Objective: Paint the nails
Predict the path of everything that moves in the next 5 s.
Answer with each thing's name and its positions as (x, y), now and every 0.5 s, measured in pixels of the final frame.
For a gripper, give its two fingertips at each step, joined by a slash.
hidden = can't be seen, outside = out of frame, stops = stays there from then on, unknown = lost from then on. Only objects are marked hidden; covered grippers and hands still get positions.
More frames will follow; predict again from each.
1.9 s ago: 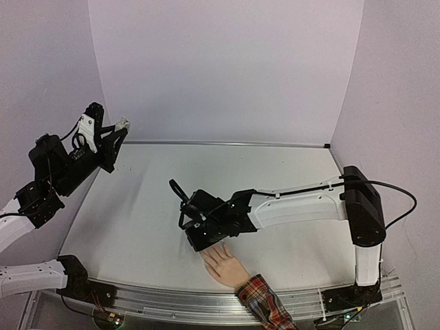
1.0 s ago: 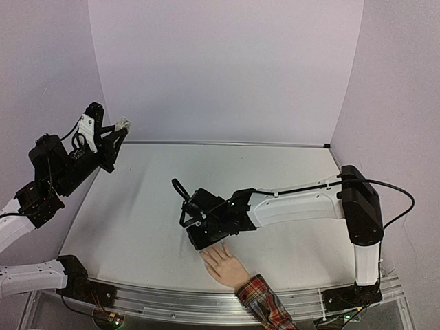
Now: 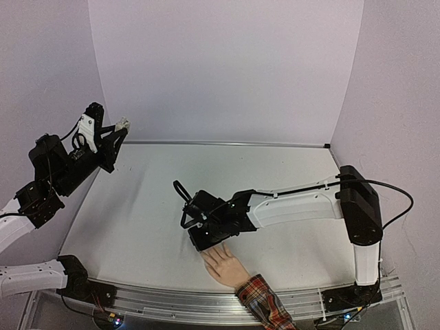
right gripper: (203, 241)/(208, 238) (202, 241)/(206, 238) (201, 241)/(205, 238) (199, 239)/(203, 237) (200, 237)/(204, 234) (200, 238)/(205, 235) (201, 239)/(205, 237) (201, 240)/(205, 238) (201, 240)/(206, 237) (200, 239)/(204, 237) (199, 216)/(203, 213)

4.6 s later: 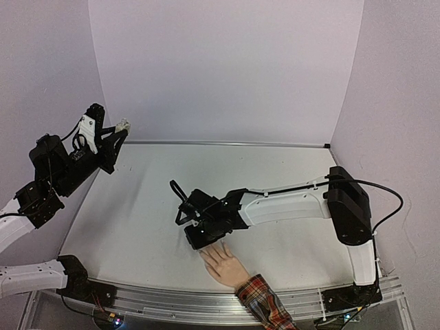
clear nail polish bottle: (122, 127) (128, 128) (172, 151) (195, 161) (197, 161) (197, 161) (197, 159) stops
white nail polish brush cap: hidden hidden (232, 144) (216, 129) (205, 136) (205, 141) (204, 140) (203, 140) (203, 141) (200, 143) (198, 145)
left gripper: (126, 131)/(120, 128) (132, 133)/(125, 129) (174, 156)/(170, 150) (195, 166)/(192, 159) (198, 166)/(195, 158) (198, 165)/(195, 157) (198, 163)/(195, 156) stops
right gripper: (199, 239)/(203, 237) (199, 210)/(203, 207) (221, 157)/(223, 155) (212, 127)/(214, 125) (201, 134)/(203, 131) (200, 139)/(202, 136) (200, 138)/(202, 135) (199, 138)/(201, 136) (198, 140)/(200, 137) (196, 142)/(199, 139) (194, 144)/(197, 142)

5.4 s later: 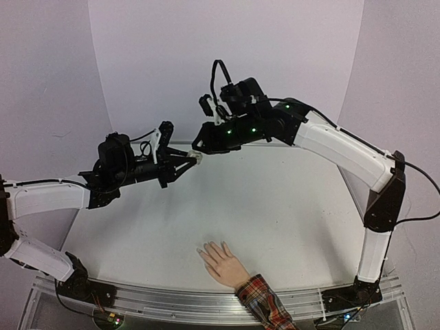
clear nail polish bottle: (195, 157) (200, 148) (196, 144) (195, 143) (198, 150) (197, 147) (197, 143) (195, 137) hidden (184, 124) (193, 144)
white nail polish brush cap: (197, 146) hidden (199, 135) (196, 129) (200, 134) (198, 132) (197, 127) (195, 122) hidden (185, 112) (193, 128)
left gripper: (196, 160)/(192, 155) (203, 151)/(197, 145) (199, 147)/(193, 143) (195, 147)/(192, 140) (197, 154)/(195, 145) (196, 151)/(194, 143) (197, 146)/(194, 139) (196, 139)/(192, 132) (192, 132)/(188, 126) (187, 128)/(182, 123) (191, 147)/(189, 139)
right gripper: (192, 146)/(196, 144) (198, 140)/(202, 138) (199, 131)/(208, 134) (225, 134)/(222, 128) (207, 131)/(201, 121) (202, 129)/(196, 121) (194, 129)/(193, 124) (191, 125)/(192, 122) (191, 121)/(196, 118) (219, 109)/(220, 105) (203, 134)/(201, 122)

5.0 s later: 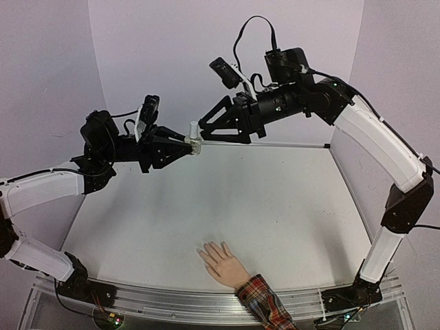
clear nail polish bottle: (193, 145) (195, 150) (194, 140) (196, 129) hidden (189, 132) (194, 138) (198, 135) hidden (189, 120) (191, 129)
white nail polish brush cap: (194, 129) (197, 134) (194, 124) (194, 114) (188, 107) (189, 118) (193, 122) (198, 120) hidden (190, 109) (191, 115)
left gripper: (192, 148)/(190, 140) (194, 153)/(192, 144) (195, 143)/(191, 135) (197, 129)/(192, 124) (188, 121)/(184, 116) (190, 136)/(186, 129) (193, 142)/(190, 133) (198, 139)/(195, 131) (203, 127)/(198, 122) (197, 122)/(192, 118) (192, 132)/(188, 125)
right gripper: (201, 135)/(199, 124) (195, 131)/(192, 122) (190, 127)/(189, 122) (190, 118)/(193, 114) (188, 125)/(196, 121) (209, 126)/(207, 121) (196, 126)/(194, 119) (192, 120)/(191, 114) (194, 113)/(198, 110) (195, 115)/(201, 111) (196, 120)/(198, 112)

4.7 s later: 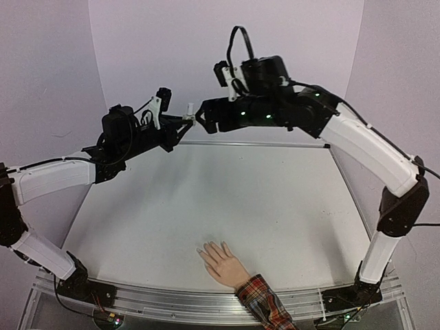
clear nail polish bottle: (189, 120) (192, 133) (195, 134) (195, 127) (190, 116) (191, 127) (195, 137) (197, 136) (193, 128) (190, 131) (197, 144)
white nail polish brush cap: (190, 109) (192, 118) (195, 118) (197, 115) hidden (193, 114) (196, 121) (196, 120) (194, 115) (192, 119) (199, 131)
left gripper: (192, 122)/(187, 118) (192, 137)/(189, 129) (195, 138)/(192, 129) (197, 130)/(193, 123) (194, 117)/(189, 113) (193, 130)/(189, 124) (195, 141)/(192, 132) (196, 140)/(193, 131) (195, 131)/(191, 125) (192, 134)/(188, 128) (197, 147)/(195, 140)
right gripper: (196, 118)/(202, 112) (196, 121)/(195, 112) (193, 117)/(192, 110) (192, 112)/(194, 107) (193, 111)/(199, 107) (198, 120)/(204, 110) (198, 123)/(201, 113) (190, 122)/(190, 116) (192, 119)/(195, 114) (195, 122)/(197, 118) (200, 130)/(198, 125)

